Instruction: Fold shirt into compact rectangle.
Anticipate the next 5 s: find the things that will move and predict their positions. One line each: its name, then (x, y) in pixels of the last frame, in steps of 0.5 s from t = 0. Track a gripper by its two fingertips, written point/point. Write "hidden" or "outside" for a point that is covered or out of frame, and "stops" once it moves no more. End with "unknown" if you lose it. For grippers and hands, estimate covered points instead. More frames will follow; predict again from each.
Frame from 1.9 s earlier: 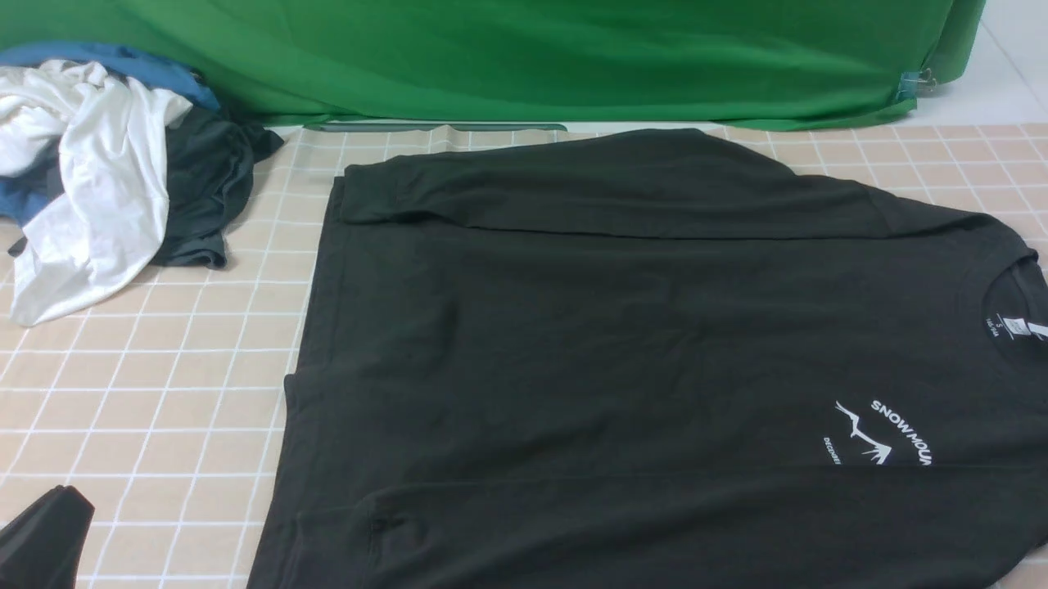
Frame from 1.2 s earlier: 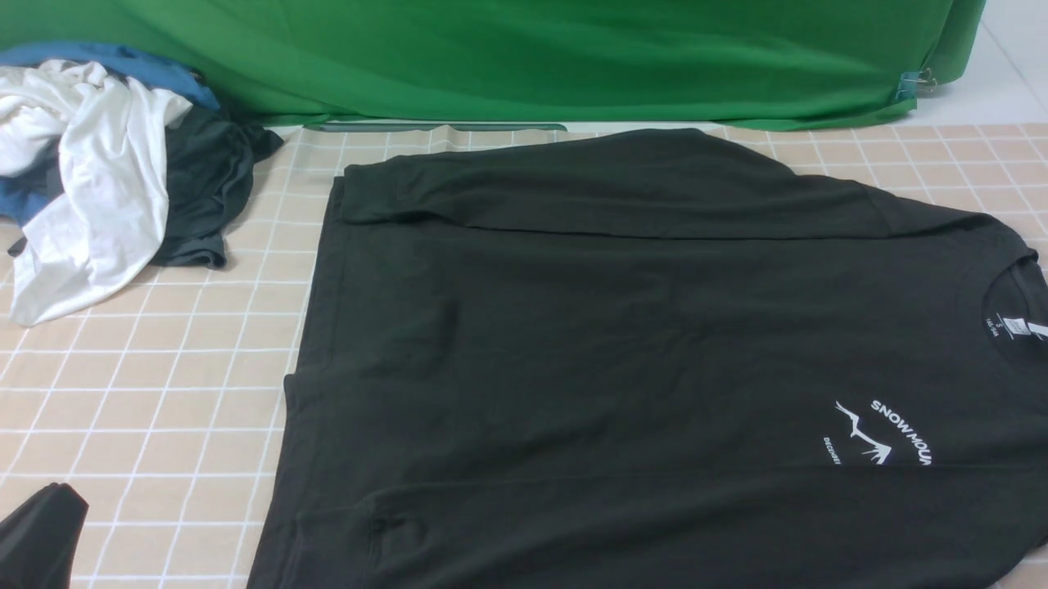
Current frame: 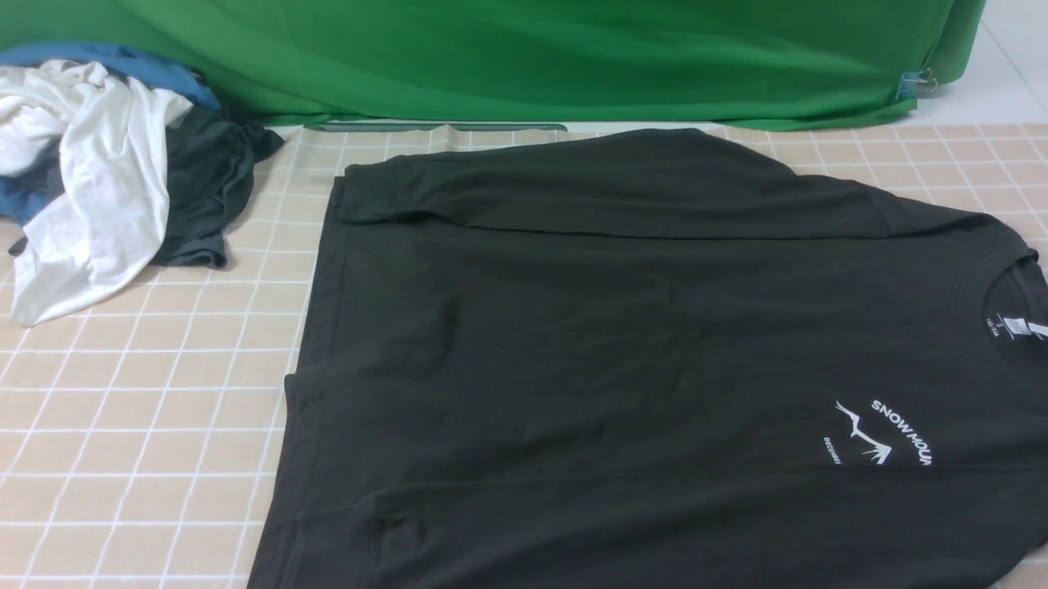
robot's left gripper: outside (186, 450)/(188, 449) (298, 554)/(300, 553) (299, 506)/(364, 501) (330, 523)/(361, 521) (318, 511)/(323, 510) (336, 327)/(341, 326) (348, 227)/(353, 227) (357, 217)/(361, 217) (305, 216)/(338, 217) (567, 427)/(568, 427)
robot's right gripper: outside outside outside (1016, 373)/(1021, 372) (1016, 373)/(1022, 371) (1016, 373)/(1022, 371) (1016, 373)/(1022, 371) (997, 415)/(1005, 412) (996, 416)/(1006, 413) (995, 416)/(1007, 412) outside

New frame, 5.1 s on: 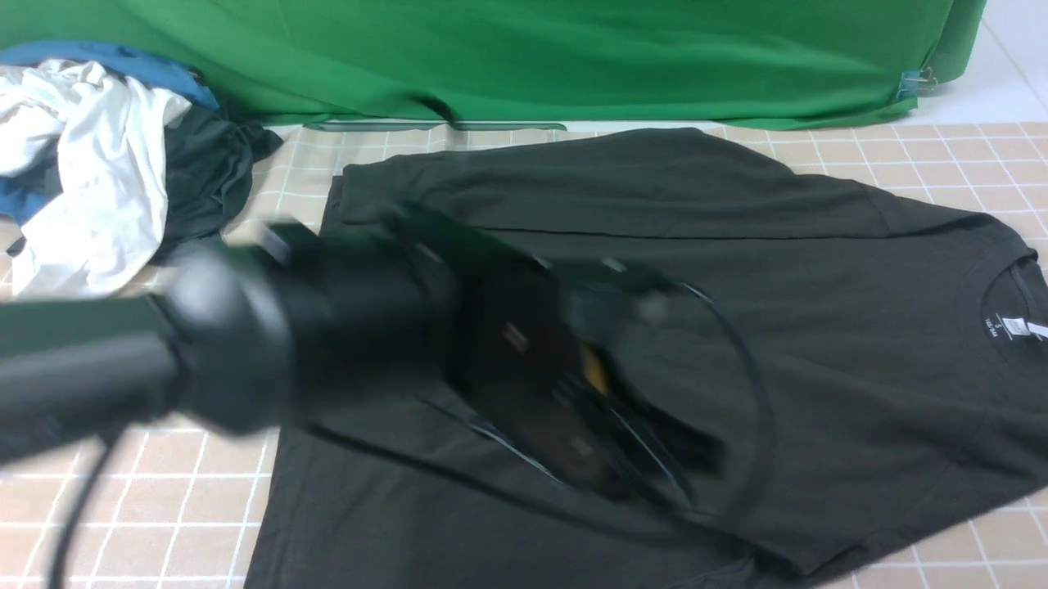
robot's left gripper: (639, 483)/(641, 483) (722, 549)/(781, 569) (735, 550)/(805, 574) outside outside outside (425, 277)/(427, 277) (300, 154)/(324, 146) (327, 210)/(365, 201) (340, 209)/(376, 200) (355, 211)/(357, 211)

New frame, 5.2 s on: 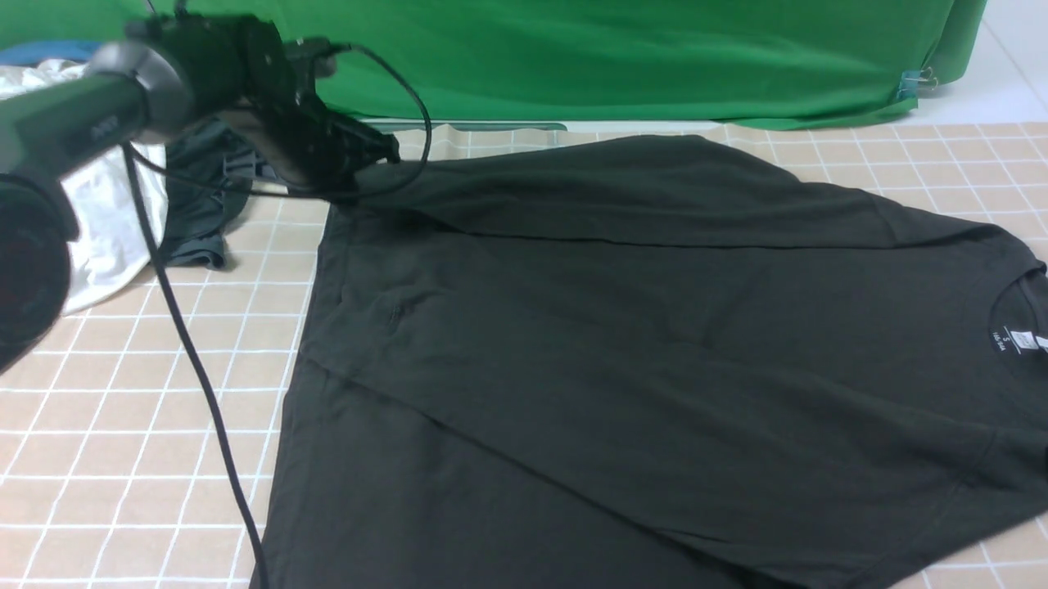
dark long-sleeve shirt: (649, 375) (649, 377) (649, 385) (649, 391) (649, 391) (649, 391) (649, 391) (649, 391) (647, 392) (637, 396) (628, 397)
robot's left gripper: (347, 195)/(350, 195) (335, 157)/(338, 157) (280, 206)/(284, 205) (266, 361)/(270, 360) (258, 353)/(287, 345) (268, 495)/(273, 494) outside outside outside outside outside
robot's right gripper: outside outside outside outside outside outside (1017, 518)/(1022, 516) (1011, 506)/(1016, 504) outside (971, 529)/outside (922, 555)/(998, 547)

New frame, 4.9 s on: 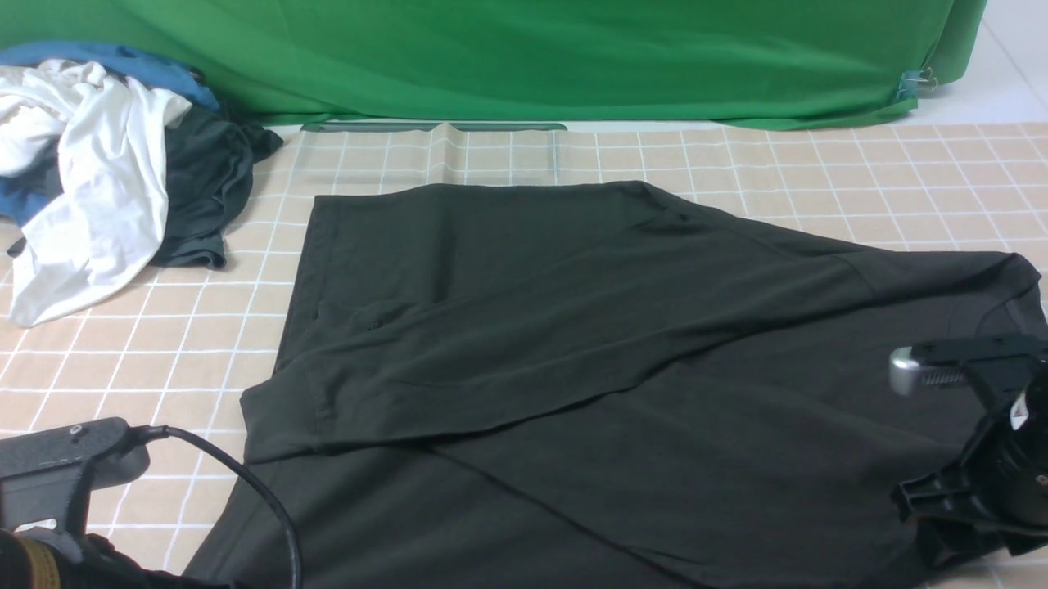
dark long-sleeve shirt: (629, 399) (626, 389) (623, 351) (616, 326) (609, 311) (609, 311) (609, 303) (606, 271) (608, 269) (619, 278) (619, 275)
robot's left gripper: outside (180, 582)/(185, 580) (203, 390)/(208, 389) (233, 232)/(237, 230) (278, 249)/(281, 247) (278, 246)/(281, 244) (282, 231)/(285, 229) (282, 148)/(286, 146) (299, 156)/(305, 151) (320, 142)/(334, 133) (455, 254)/(456, 254)
robot's right gripper: (929, 550)/(1008, 541) (949, 544)/(955, 543) (951, 424)/(956, 423) (917, 292)/(922, 291) (799, 229)/(837, 210) (701, 288)/(724, 257) (703, 264)/(706, 260) (704, 161)/(708, 157) (684, 163)/(689, 158) (682, 153)/(707, 134) (761, 113)/(764, 111)

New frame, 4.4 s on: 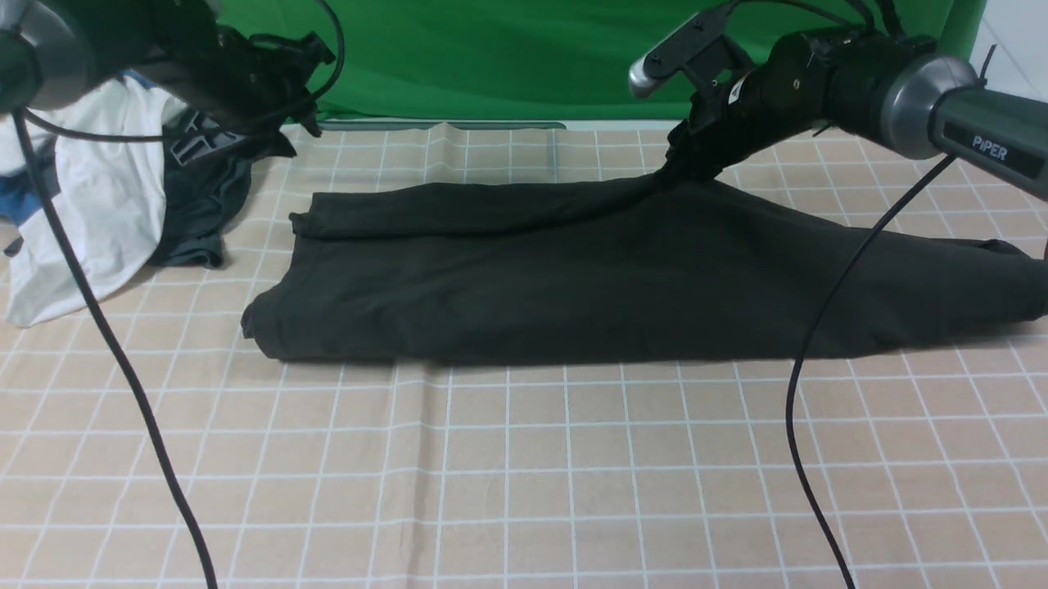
robot's left gripper: (296, 144)/(317, 128) (452, 249)/(453, 249) (449, 197)/(450, 196) (365, 129)/(367, 128) (311, 269)/(312, 269) (298, 345)/(300, 345) (300, 360)/(301, 359) (296, 367)/(297, 367) stops
robot's right gripper: (673, 159)/(697, 140) (751, 112)/(754, 110) (792, 52)/(796, 50) (842, 71)/(846, 69) (904, 130)/(908, 128) (947, 121)/(952, 120) outside (971, 305)/(980, 305) (993, 228)/(1004, 228) (974, 298)/(984, 298) (1005, 242)/(1018, 242)

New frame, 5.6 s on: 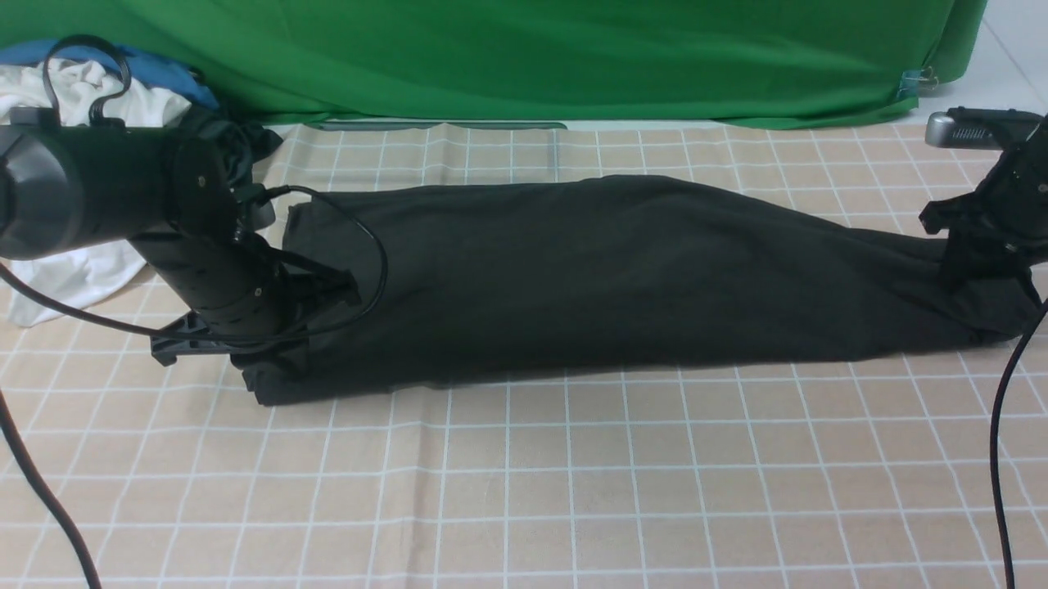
dark long-sleeve shirt: (616, 283) (629, 278) (629, 284) (629, 285) (628, 285) (627, 285) (617, 283) (576, 278) (534, 272) (503, 277) (478, 281)
robot's left gripper: (297, 369)/(299, 368) (297, 368)/(299, 368) (297, 369)/(299, 368) (296, 318)/(298, 318) (274, 380)/(276, 379) (241, 316)/(242, 315) (171, 234)/(173, 233) (130, 217)/(132, 216) (168, 222)/(170, 222) (183, 225)/(185, 224) (184, 225)/(186, 224)
robot's right gripper: (945, 283)/(972, 283) (998, 214)/(1006, 214) (1001, 250)/(1044, 245) (1037, 212)/outside (1003, 231)/outside (971, 283)/(1045, 295) (1012, 280)/(1020, 281) (959, 104)/(967, 105) (578, 81)/(586, 82) (381, 189)/(388, 190) (315, 229)/(352, 236)

